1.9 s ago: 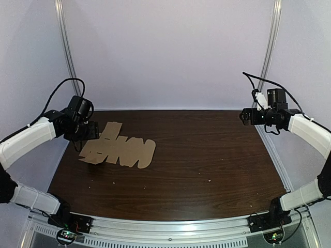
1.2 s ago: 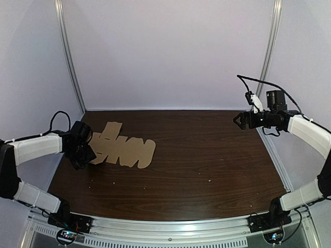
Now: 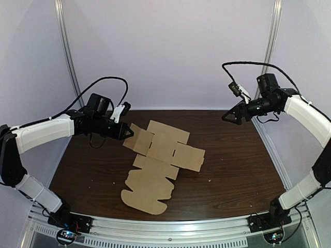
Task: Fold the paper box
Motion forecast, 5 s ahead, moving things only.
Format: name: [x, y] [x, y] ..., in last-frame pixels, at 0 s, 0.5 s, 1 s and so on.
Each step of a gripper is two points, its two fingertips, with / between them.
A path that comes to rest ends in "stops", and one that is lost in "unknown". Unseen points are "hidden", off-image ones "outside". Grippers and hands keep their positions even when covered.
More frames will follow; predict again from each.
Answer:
flat brown cardboard box blank: [159, 166] [164, 175] [166, 176] [168, 177] [173, 176] [173, 173] [171, 170] [171, 169] [173, 168] stops
left gripper: [134, 134]/[132, 133] [142, 142]/[140, 141] [143, 143]/[142, 141] [145, 143]/[143, 142] [148, 127]/[147, 125] [161, 124]/[160, 122] [172, 125]/[171, 123] [172, 120]/[169, 118] [170, 112]/[166, 107] [168, 104]/[162, 95] [171, 114]/[167, 108]
right gripper: [222, 119]/[223, 117] [194, 139]/[196, 137] [186, 144]/[188, 142] [185, 144]/[187, 142] [189, 142]/[191, 140] [190, 139]/[192, 138] [189, 137]/[191, 135] [190, 136]/[192, 134] [193, 136]/[195, 134] [196, 136]/[198, 134] [197, 135]/[198, 133]

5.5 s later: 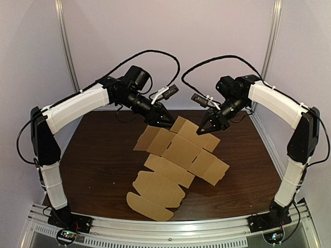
flat brown cardboard box blank: [175, 168] [174, 169] [172, 169] [169, 172] [174, 159] [177, 155] [179, 157] [179, 157] [180, 157] [180, 158] [180, 154]
left gripper: [175, 126]/[172, 123] [183, 128]/[182, 126] [187, 130]/[185, 128] [183, 133]/[182, 131] [179, 120]/[177, 119] [179, 116]/[177, 115] [179, 117]/[178, 117] [180, 117]/[178, 117] [180, 117]/[179, 116] [180, 118]/[179, 117] [180, 115]/[178, 114]
right gripper: [197, 134]/[199, 132] [196, 133]/[198, 132] [198, 130]/[199, 128] [209, 118]/[209, 115] [208, 124]/[209, 122] [207, 124]/[209, 123] [202, 127]/[203, 125] [201, 125]/[203, 123] [202, 126]/[203, 124] [202, 128]/[204, 126] [199, 124]/[200, 122]

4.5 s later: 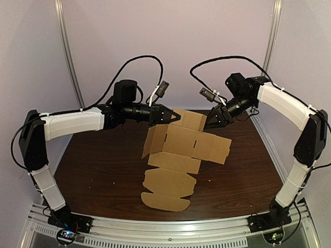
flat brown cardboard box blank: [180, 158] [180, 154] [180, 154] [181, 157] [180, 162] [179, 165] [179, 165] [179, 166] [179, 167] [180, 160] [180, 154]
left gripper: [180, 118]/[179, 117] [179, 114]/[178, 114] [180, 114]/[178, 114] [181, 117]/[179, 117] [182, 122]/[180, 121] [182, 125]/[181, 124] [183, 126]/[181, 125] [182, 126]/[181, 125] [181, 128]/[179, 125] [155, 132]/[147, 123] [148, 143]/[137, 135]
right gripper: [202, 129]/[204, 127] [198, 123]/[200, 121] [197, 121]/[198, 119] [192, 121]/[194, 119] [193, 126]/[195, 125] [194, 132]/[196, 131] [195, 135]/[197, 134] [195, 136]/[197, 134] [194, 135]/[195, 133] [197, 129]/[199, 127] [198, 124]/[200, 123]

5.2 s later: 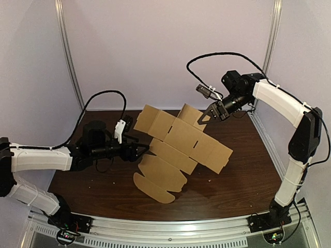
flat brown cardboard box blank: [179, 152] [177, 152] [176, 151] [176, 152] [175, 157] [172, 158] [172, 157] [172, 155] [173, 154] stops
left gripper: [149, 147]/[139, 140] [151, 145]/[144, 140] [153, 142]/[149, 139] [155, 142]/[154, 140] [157, 146]/[155, 145] [156, 148]/[155, 147] [154, 146]/[153, 144] [151, 141]/[149, 140] [148, 137]/[146, 135] [144, 135]/[144, 133] [145, 138]/[145, 135]

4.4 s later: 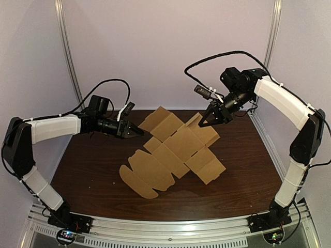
flat brown cardboard box blank: [173, 153] [172, 153] [171, 153] [171, 153] [168, 154] [168, 155] [169, 156] [170, 153] [170, 152] [171, 151] [175, 146]
left gripper: [144, 134]/[143, 132] [145, 138]/[145, 135] [146, 141]/[147, 138] [148, 142]/[149, 140] [148, 146]/[149, 140] [147, 146]/[148, 141] [149, 144]/[150, 141] [153, 149]/[153, 147] [156, 152]/[155, 150] [158, 148]/[157, 146] [160, 146]/[158, 144]
right gripper: [199, 126]/[201, 125] [198, 125]/[200, 124] [197, 124]/[199, 123] [197, 125]/[198, 123] [196, 123]/[197, 121] [195, 125]/[197, 123] [195, 125]/[197, 123] [195, 124]/[196, 123] [194, 123]/[195, 121] [194, 120]/[195, 118] [195, 114]/[198, 113]

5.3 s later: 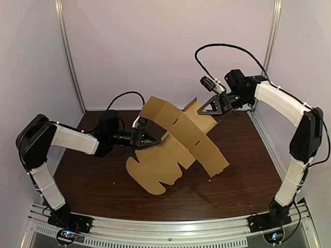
flat brown cardboard box blank: [176, 145] [175, 143] [171, 151] [177, 162] [182, 172] [182, 173] [183, 174] stops
left gripper: [161, 142]/[159, 141] [160, 138]/[159, 136] [158, 146]/[156, 144] [155, 158]/[153, 156] [153, 169]/[150, 169] [156, 172]/[149, 178] [157, 172]/[150, 178] [158, 171]/[151, 177] stops
right gripper: [198, 113]/[200, 112] [198, 110]/[200, 109] [198, 126]/[199, 125] [203, 127]/[203, 125] [203, 130]/[202, 128] [179, 147]/[177, 145] [172, 155]/[171, 152] [172, 157]/[171, 155] [172, 154]/[170, 152] [175, 159]/[173, 156] [177, 161]/[175, 159]

